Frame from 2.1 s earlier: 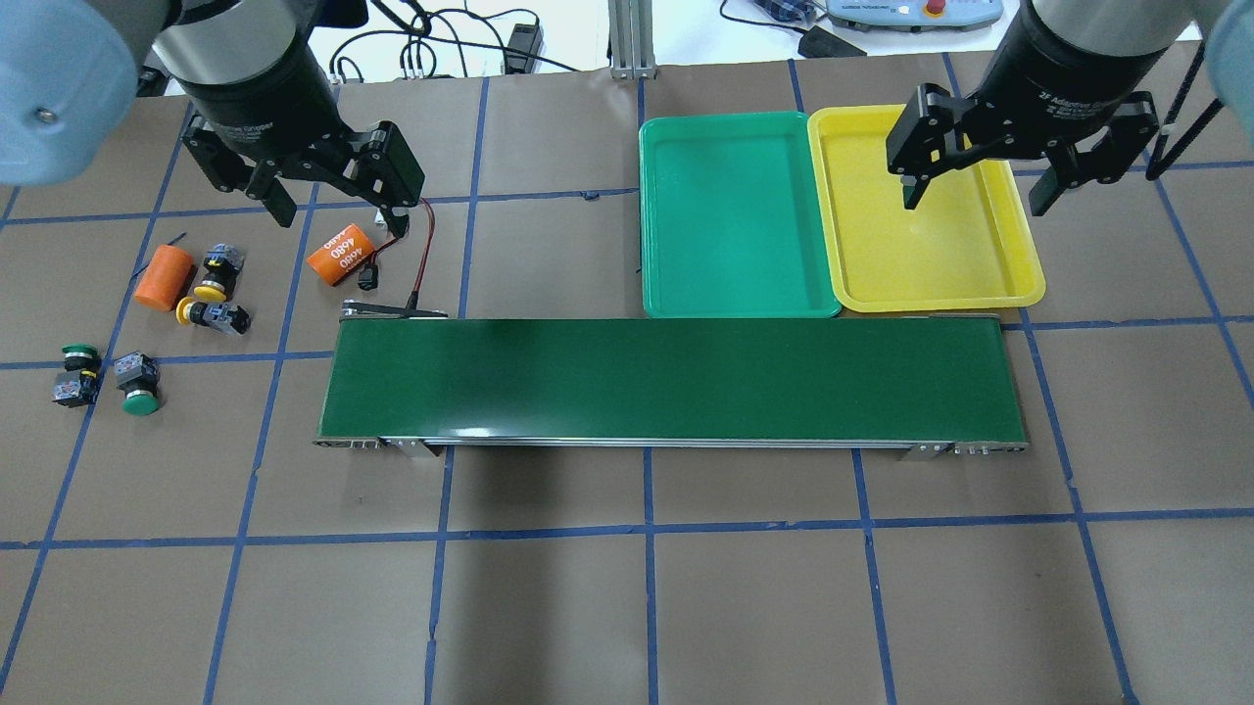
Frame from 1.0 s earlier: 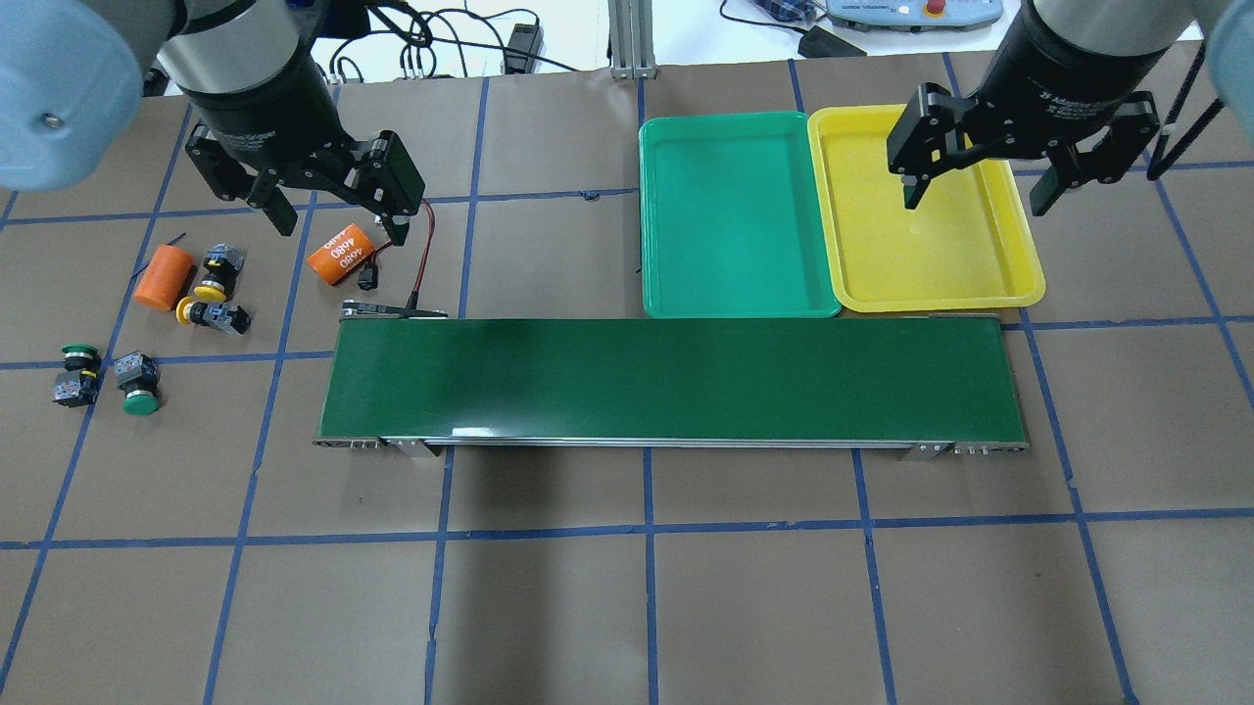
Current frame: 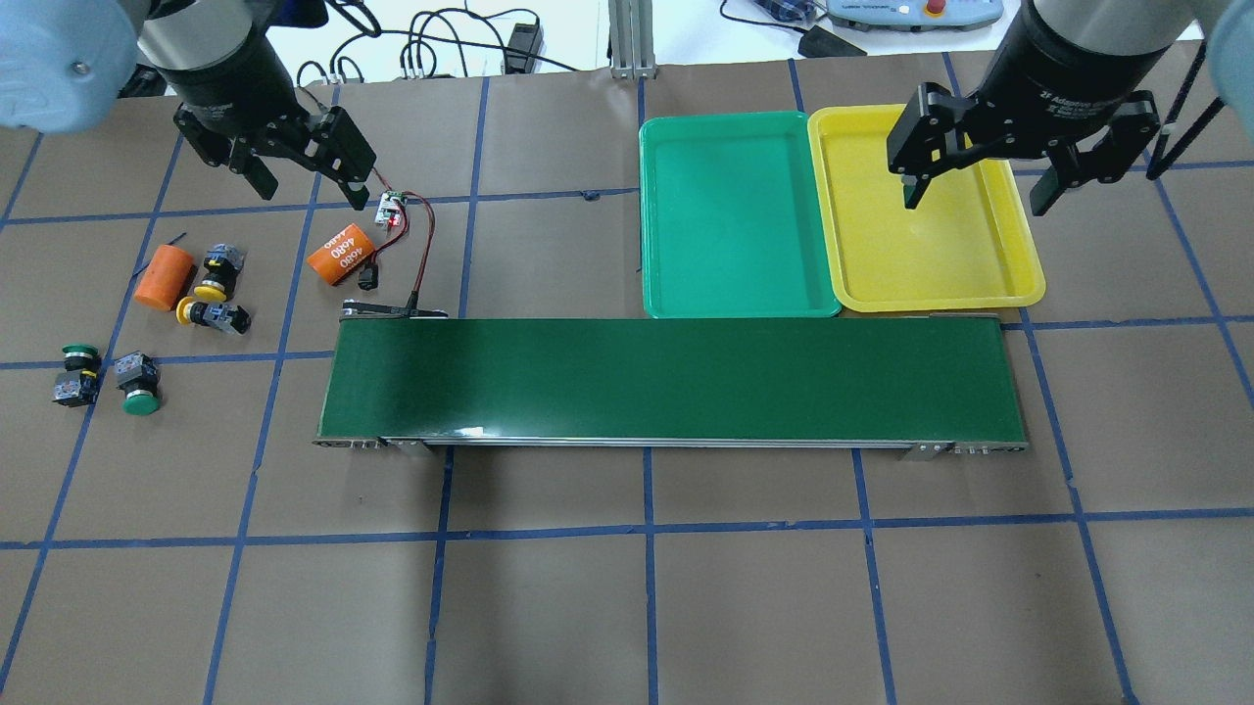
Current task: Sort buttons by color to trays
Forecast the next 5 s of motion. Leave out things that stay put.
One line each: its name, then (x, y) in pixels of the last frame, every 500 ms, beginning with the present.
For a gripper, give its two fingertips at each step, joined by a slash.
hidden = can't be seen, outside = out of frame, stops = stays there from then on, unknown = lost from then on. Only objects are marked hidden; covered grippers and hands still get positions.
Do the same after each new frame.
orange cylinder marked 4680: (341, 253) (341, 253) (341, 253) (341, 253) (341, 253) (336, 247) (349, 255) (384, 302) (399, 350) (402, 371) (411, 382)
robot's left gripper: (276, 194)/(360, 203) (286, 180)/(340, 205) (295, 206)/(333, 241) (304, 226)/(339, 260) (320, 246)/(352, 277) (328, 249)/(346, 268) (326, 238)/(339, 261) (388, 307)/(391, 338) (394, 345)/(390, 379) (396, 364)/(394, 398) (400, 348)/(399, 411)
robot's right gripper: (913, 199)/(1028, 207) (913, 199)/(1028, 207) (913, 199)/(1028, 207) (913, 199)/(1029, 207) (913, 199)/(1029, 207) (914, 199)/(1030, 206) (908, 200)/(1027, 204) (896, 204)/(1015, 206) stops

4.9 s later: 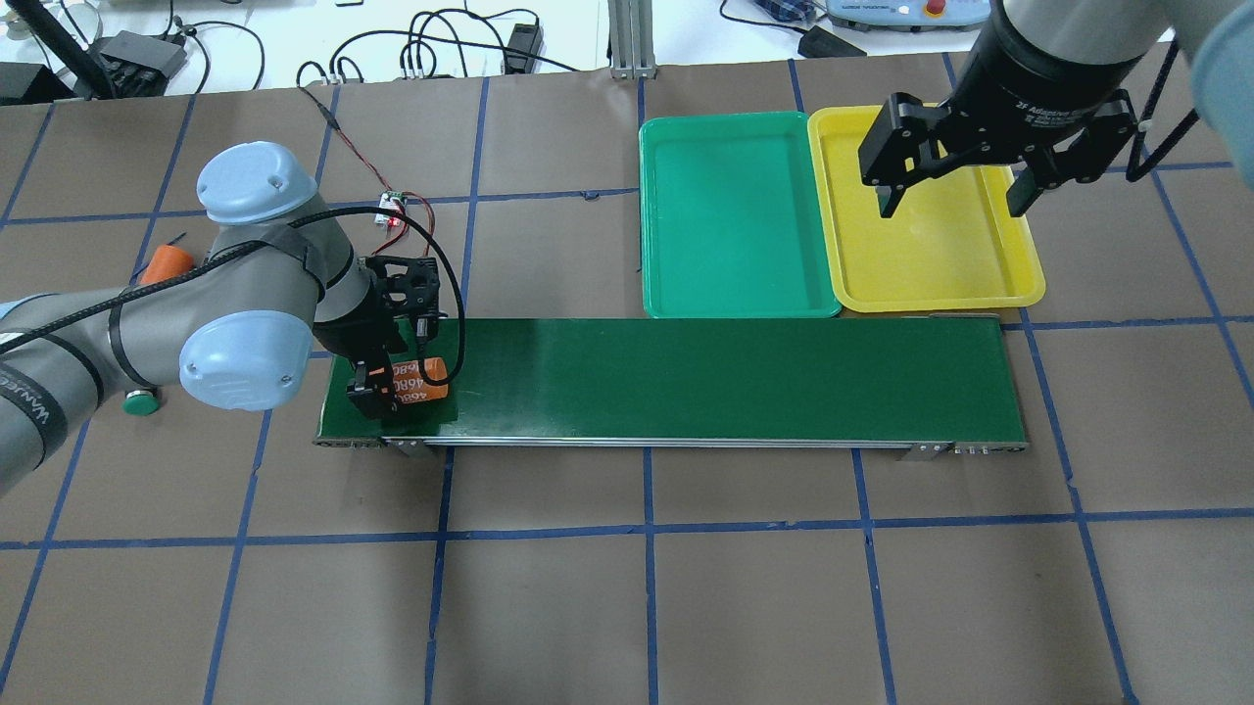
orange cylinder marked 4680: (410, 382) (424, 381) (438, 380) (453, 380) (468, 380) (481, 380) (494, 380) (509, 380) (526, 380) (537, 380) (554, 380)
robot's left gripper: (400, 352)/(399, 411) (388, 339)/(388, 406) (340, 338)/(343, 408) (271, 300)/(271, 364) (222, 242)/(222, 299) (179, 238)/(194, 283) (216, 277)/(216, 323) (227, 282)/(215, 330) (235, 284)/(221, 332) (243, 295)/(233, 331) (243, 305)/(237, 323)

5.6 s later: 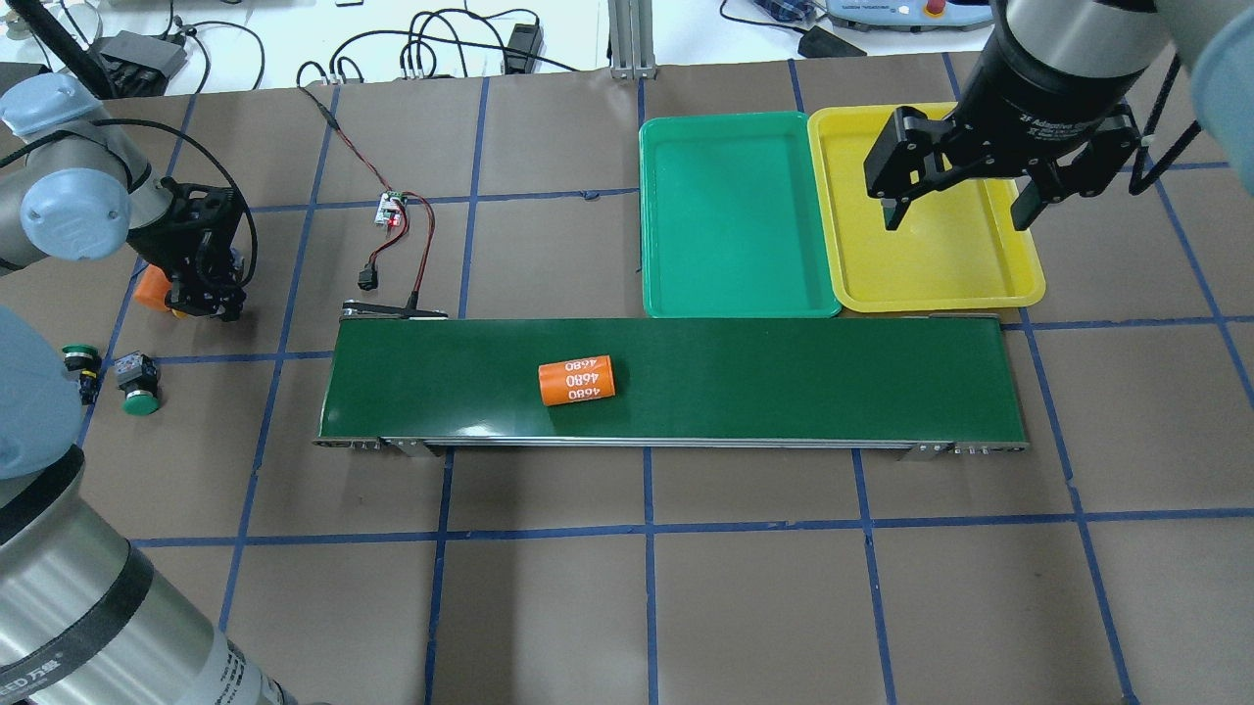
orange cylinder marked 4680: (576, 380) (589, 380) (608, 380) (619, 380) (640, 380) (657, 380) (671, 380) (688, 380) (704, 380) (717, 380) (735, 380)
yellow push button: (208, 304) (220, 300) (299, 306) (350, 311) (396, 339) (410, 360) (423, 369) (444, 373) (461, 374) (474, 374) (490, 374)
robot's left gripper: (240, 301)/(234, 318) (264, 296)/(259, 314) (336, 302)/(334, 323) (404, 316)/(404, 338) (433, 332)/(434, 355) (446, 349)/(446, 371) (452, 358)/(453, 382) (437, 310)/(441, 372) (309, 251)/(331, 305) (207, 219)/(254, 253) (186, 225)/(244, 244)

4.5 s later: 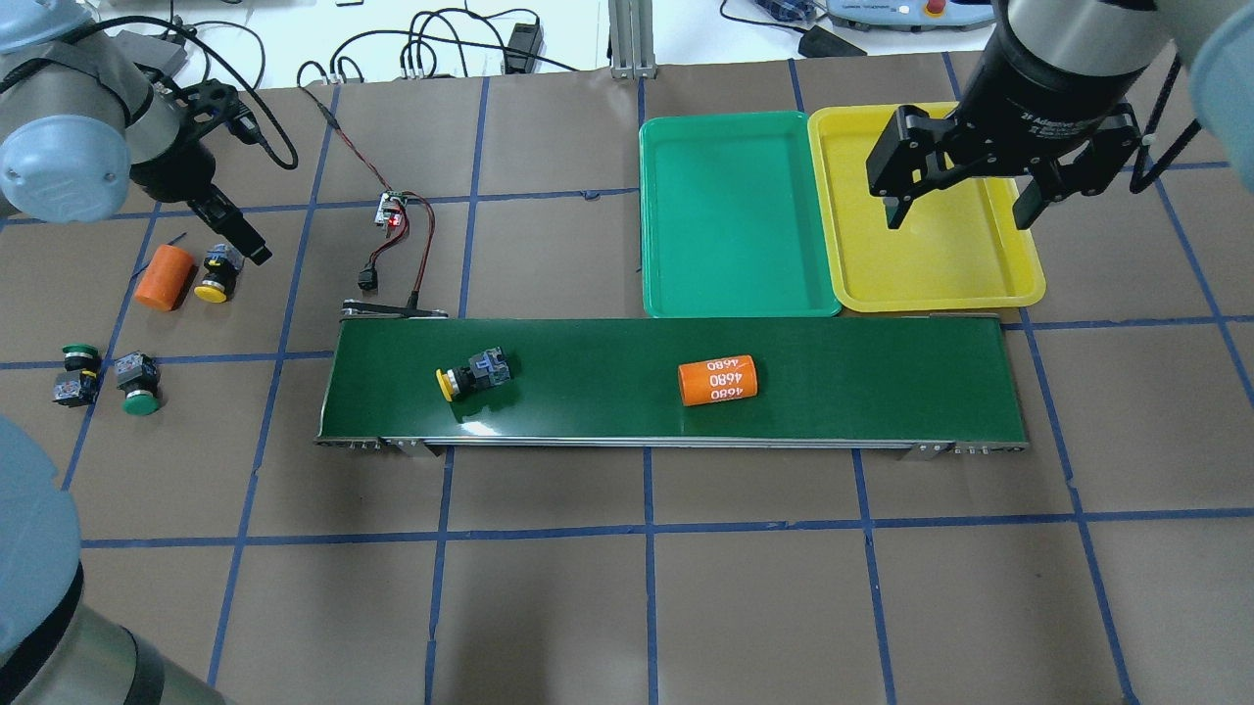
orange cylinder marked 4680: (717, 380) (736, 380) (754, 380) (771, 380) (788, 380) (804, 380) (820, 380) (833, 380) (850, 380) (869, 380) (884, 380)
yellow push button: (474, 374) (491, 374) (509, 374) (525, 374) (541, 374) (556, 374) (571, 374) (584, 374) (601, 374) (619, 374) (633, 374)
yellow push button: (217, 272) (217, 272) (218, 272) (219, 271) (221, 270) (298, 307) (365, 363) (396, 373) (416, 367) (436, 372) (451, 372)
robot's left gripper: (205, 220)/(253, 252) (186, 225)/(244, 244) (202, 244)/(258, 257) (205, 256)/(249, 264) (224, 257)/(244, 260) (316, 283)/(332, 294) (398, 360)/(402, 382) (427, 355)/(426, 378) (417, 337)/(416, 386) (248, 296)/(266, 356) (173, 316)/(167, 380)
robot's right gripper: (896, 218)/(1013, 221) (898, 218)/(1015, 221) (899, 218)/(1016, 221) (900, 218)/(1017, 221) (900, 218)/(1017, 221) (900, 218)/(1017, 221) (899, 218)/(1016, 221) (900, 217)/(1017, 220) (888, 228)/(1001, 230) (856, 259)/(955, 262) (839, 291)/(929, 295)

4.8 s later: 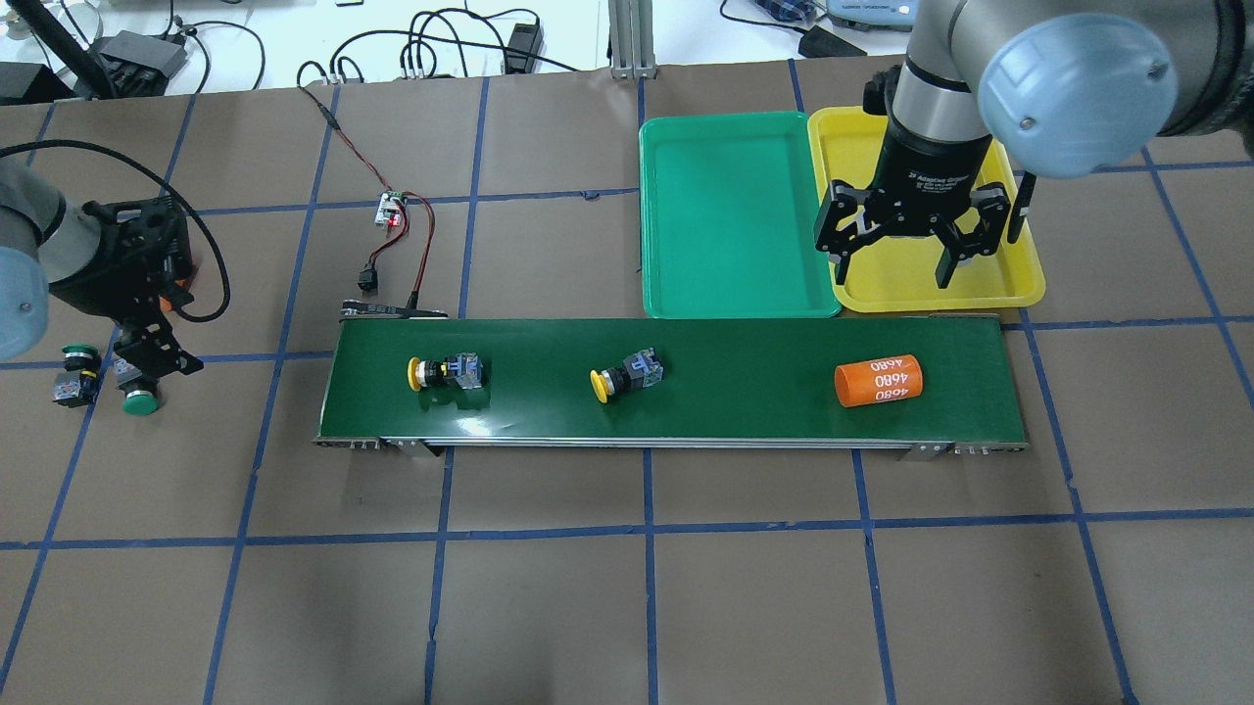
orange cylinder marked 4680: (878, 380) (894, 380) (904, 380) (924, 380) (936, 381) (944, 382) hidden hidden hidden hidden hidden
yellow push button: (627, 374) (641, 374) (651, 374) (671, 374) (682, 375) (696, 376) (714, 376) (730, 376) (743, 376) (756, 376) (773, 376)
yellow push button: (445, 372) (459, 372) (468, 372) (487, 372) (498, 372) (511, 372) (529, 372) (544, 372) (557, 372) (570, 372) (586, 372)
robot's left gripper: (190, 306)/(199, 367) (141, 329)/(118, 394) (115, 332)/(81, 394) (129, 353)/(93, 412) (150, 347)/(113, 405) (157, 347)/(121, 405) (163, 349)/(129, 406) (153, 346)/(119, 404) (153, 347)/(118, 405) (159, 352)/(124, 409) (163, 355)/(131, 408)
robot's right gripper: (843, 277)/(936, 282) (833, 320)/(919, 324) (828, 349)/(910, 345) (834, 359)/(902, 327) (848, 371)/(890, 317) (864, 393)/(874, 324) (872, 397)/(860, 328) (872, 404)/(855, 337) stops

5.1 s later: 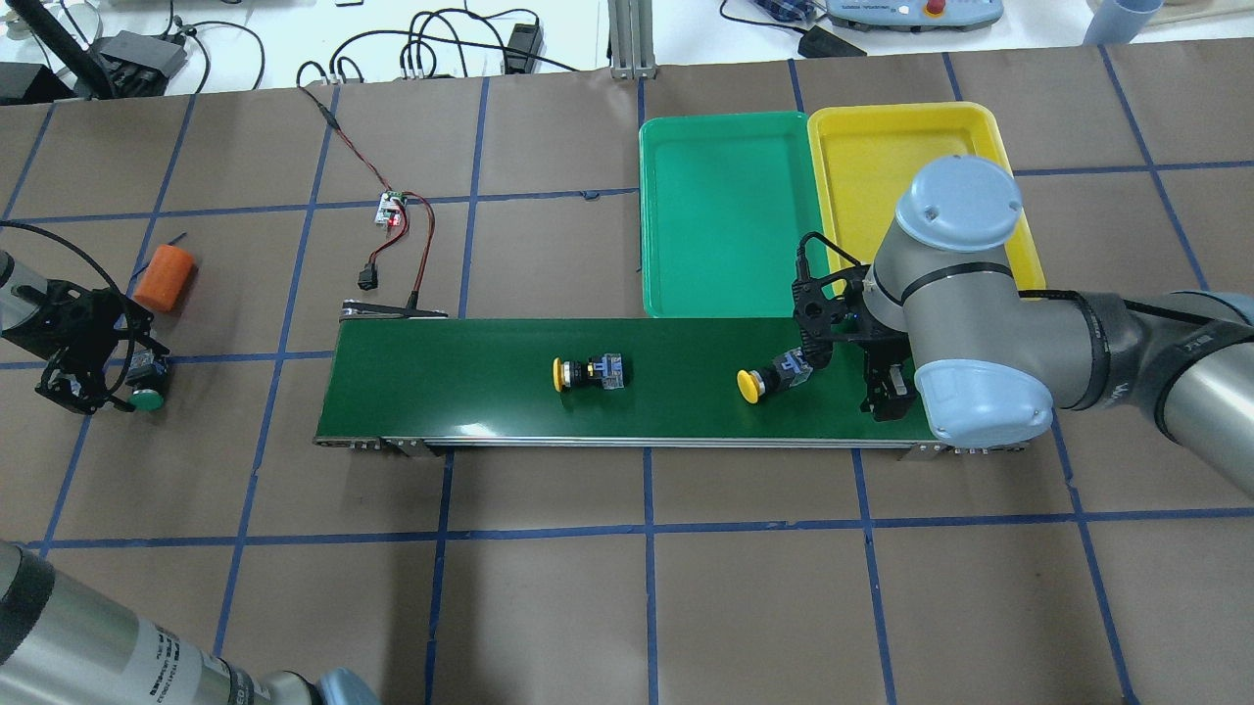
yellow push button: (776, 376) (790, 376) (803, 376) (821, 376) (835, 378) (857, 361) (900, 306) (979, 260) (1001, 246) (998, 260) (978, 274)
yellow push button: (588, 372) (602, 372) (615, 372) (633, 372) (645, 372) (659, 372) (678, 372) (695, 372) (712, 372) (728, 372) (741, 372)
green push button: (147, 380) (149, 377) (150, 367) (186, 328) (264, 313) (335, 324) (400, 337) (424, 357) (444, 366) (460, 366) (472, 366)
robot's left gripper: (164, 356)/(133, 408) (165, 352)/(135, 404) (164, 342)/(144, 394) (183, 305)/(187, 351) (267, 306)/(302, 332) (353, 324)/(408, 335) (386, 333)/(444, 341) (399, 359)/(458, 364) (367, 319)/(434, 324) (220, 262)/(280, 273) (136, 206)/(190, 227)
robot's right gripper: (866, 406)/(851, 338) (866, 405)/(850, 338) (865, 404)/(850, 339) (864, 404)/(850, 340) (862, 402)/(848, 343) (860, 386)/(854, 360) (881, 331)/(876, 307) (983, 274)/(978, 252) (1002, 263)/(996, 242) (1003, 275)/(997, 254) (1006, 283)/(994, 241)

